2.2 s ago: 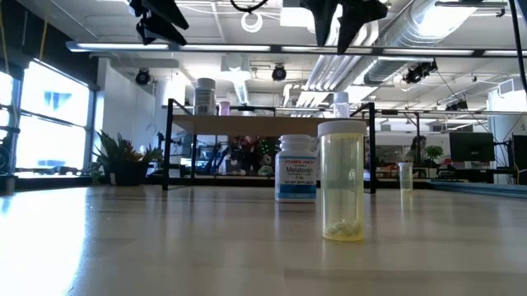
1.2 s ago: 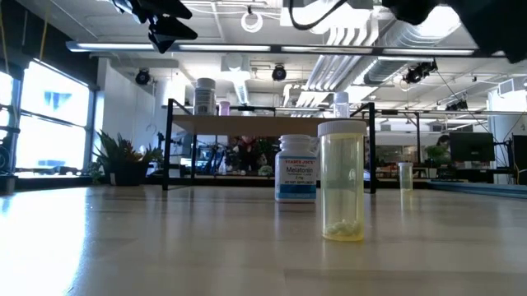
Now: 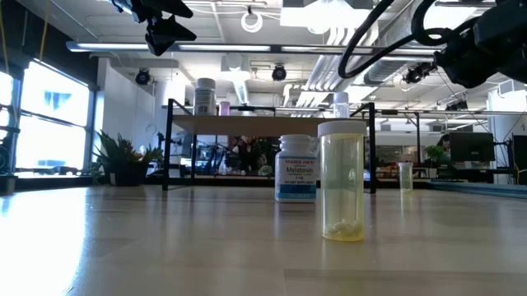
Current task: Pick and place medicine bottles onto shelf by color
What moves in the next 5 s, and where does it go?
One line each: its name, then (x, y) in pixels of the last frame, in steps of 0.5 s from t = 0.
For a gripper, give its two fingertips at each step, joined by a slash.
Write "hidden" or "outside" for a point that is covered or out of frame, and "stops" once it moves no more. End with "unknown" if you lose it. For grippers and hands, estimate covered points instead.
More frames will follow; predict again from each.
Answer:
teal pill bottle: hidden hidden (435, 120) (323, 68) (304, 55) (323, 75) (333, 99) (337, 106) stops
robot's left gripper: (197, 38)/(194, 18) (197, 41)/(195, 24) (198, 40)/(195, 26) (198, 42)/(194, 28) (199, 58)/(200, 49) (201, 74)/(204, 67) stops
robot's right gripper: outside outside (417, 93)/(435, 105) (316, 54)/(328, 63) (302, 40)/(309, 46) (331, 64)/(336, 66) (334, 91)/(338, 93) (337, 98)/(339, 99) (338, 104)/(339, 105) stops

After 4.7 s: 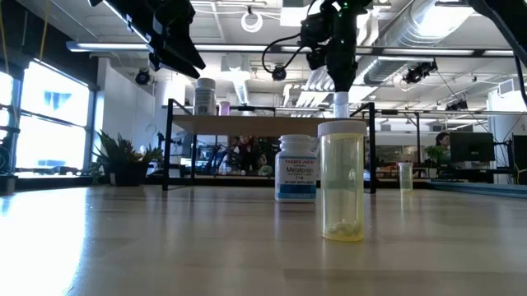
robot's left gripper: (200, 76)/(205, 69) (200, 76)/(205, 69) (199, 77)/(204, 69) (207, 68)/(212, 60) (227, 34)/(227, 21) (250, 34)/(248, 17) (278, 79)/(280, 68) (291, 122)/(293, 117) (296, 128)/(297, 126) (305, 147)/(309, 147) (301, 152)/(303, 153)
robot's right gripper: (340, 105)/(341, 106) (339, 105)/(340, 106) (337, 105)/(338, 106) (323, 82)/(327, 83) (305, 50)/(311, 54) (294, 33)/(302, 37) (305, 16)/(312, 21) (311, 18)/(318, 22) stops

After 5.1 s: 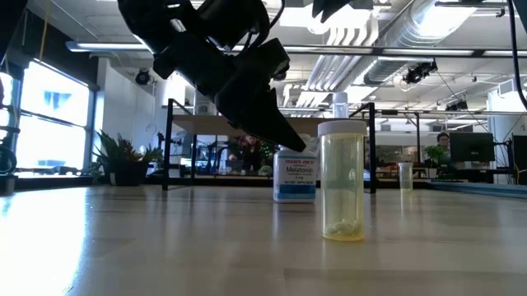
white melatonin bottle: (295, 169) (288, 108) (276, 68) (269, 76) (267, 96) (265, 106) (262, 108) (260, 109) (258, 110) stops
robot's left gripper: (302, 152)/(303, 153) (297, 94)/(298, 91) (281, 49)/(282, 47) (269, 66)/(269, 66) (269, 84)/(270, 82) (266, 96)/(267, 96) (264, 97)/(265, 97) (261, 99)/(263, 100) (254, 100)/(255, 101) (256, 99)/(255, 101) (257, 94)/(257, 95)
robot's right gripper: (314, 20)/(321, 24) (318, 13)/(326, 18) stops

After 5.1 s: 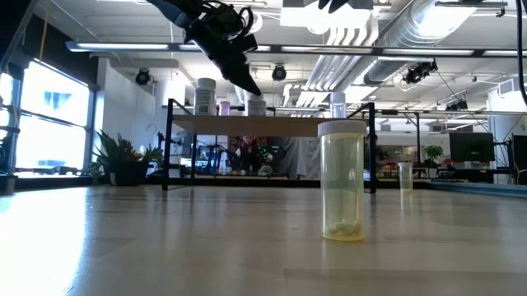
robot's left gripper: (258, 92)/(259, 92) (256, 94)/(256, 96) (257, 89)/(257, 91) (251, 84)/(251, 79) (250, 68)/(245, 55) (246, 64)/(238, 49) (245, 41)/(234, 21) (254, 34)/(249, 15) (255, 28)/(253, 8) stops
robot's right gripper: (321, 10)/(329, 15) (321, 10)/(329, 15) (321, 10)/(329, 15) (325, 13)/(333, 18) (366, 36)/(378, 40) (425, 45)/(443, 52) outside outside outside outside outside

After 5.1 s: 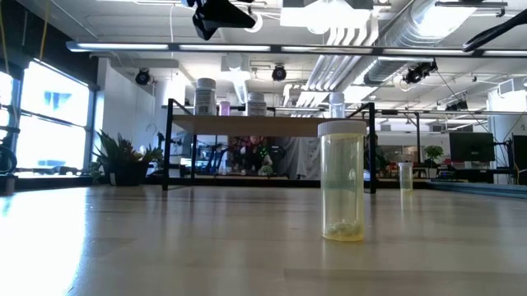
teal pill bottle: hidden hidden (436, 73) (339, 56) (314, 42) (313, 55) (314, 86) (314, 106) (318, 109) stops
robot's left gripper: (256, 26)/(256, 6) (256, 31)/(256, 15) (253, 41)/(251, 30) (245, 56)/(244, 48) (243, 59)/(244, 50) (239, 64)/(242, 57) (238, 65)/(242, 58) stops
robot's right gripper: outside outside (440, 57)/(454, 67) (331, 44)/(340, 51) (316, 33)/(321, 37) (312, 44)/(316, 46) (315, 78)/(318, 79) (315, 97)/(317, 98) (319, 103)/(320, 103) stops

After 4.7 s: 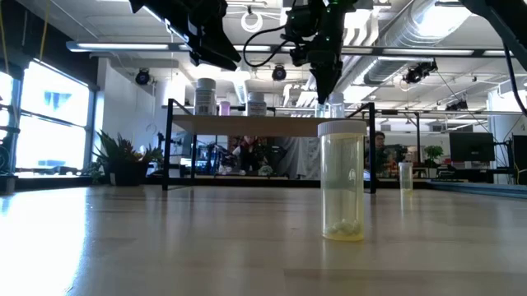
robot's left gripper: (236, 68)/(240, 61) (236, 68)/(240, 61) (237, 68)/(241, 60) (240, 62)/(244, 53) (245, 53)/(245, 43) (247, 44)/(244, 33) (243, 44)/(239, 32) (241, 43)/(236, 31) (241, 45)/(238, 31) stops
robot's right gripper: (321, 105)/(322, 106) (319, 105)/(321, 106) (320, 98)/(323, 99) (324, 62)/(329, 66) (342, 22)/(349, 29) (386, 21)/(399, 29) (439, 8)/(458, 25) outside outside outside outside

